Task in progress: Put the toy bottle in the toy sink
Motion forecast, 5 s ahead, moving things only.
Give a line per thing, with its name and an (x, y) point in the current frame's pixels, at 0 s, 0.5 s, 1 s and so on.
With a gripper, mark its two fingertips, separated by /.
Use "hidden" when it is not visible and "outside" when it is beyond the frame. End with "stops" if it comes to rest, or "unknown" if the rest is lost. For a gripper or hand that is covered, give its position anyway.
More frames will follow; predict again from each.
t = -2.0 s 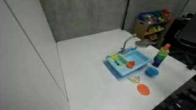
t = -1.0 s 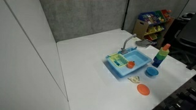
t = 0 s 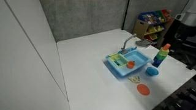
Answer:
gripper: (176, 50)/(171, 55) (174, 52)/(169, 58) (169, 56)/(165, 61) (159, 63)/(156, 70) (153, 71)/(150, 77) (148, 73)/(144, 79) (144, 73)/(140, 79) (143, 73)/(139, 79) (142, 74)/(139, 80) (140, 75)/(137, 81) (137, 75)/(135, 82)

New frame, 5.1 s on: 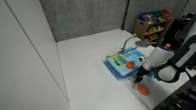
cream toy bottle: (134, 80) (134, 80) (133, 80) (134, 81) (134, 81) (134, 81) (134, 81) (134, 81) (134, 81) (135, 81) (140, 79)
gripper: (137, 76)/(135, 82) (136, 77)/(135, 83) (135, 77)/(134, 80) (136, 80)/(136, 80) (139, 78)/(138, 81) (142, 74)/(138, 79) (141, 75)/(136, 81) (139, 77)/(133, 82) (138, 79)/(132, 83) (135, 79)/(131, 83) (139, 81)/(135, 85)

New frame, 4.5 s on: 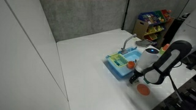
cream toy bottle: (135, 81) (140, 79) (145, 77) (146, 68) (147, 60) (147, 55) (143, 55) (140, 56) (139, 58) (138, 60) (138, 60)
gripper: (135, 79)/(131, 83) (139, 81)/(134, 85) (145, 77)/(141, 80) (146, 67)/(142, 71) (149, 59)/(144, 61) (148, 55)/(143, 57) (143, 54)/(139, 56) (142, 56)/(137, 58) (142, 55)/(136, 58) (141, 51)/(134, 54) (146, 50)/(139, 53)

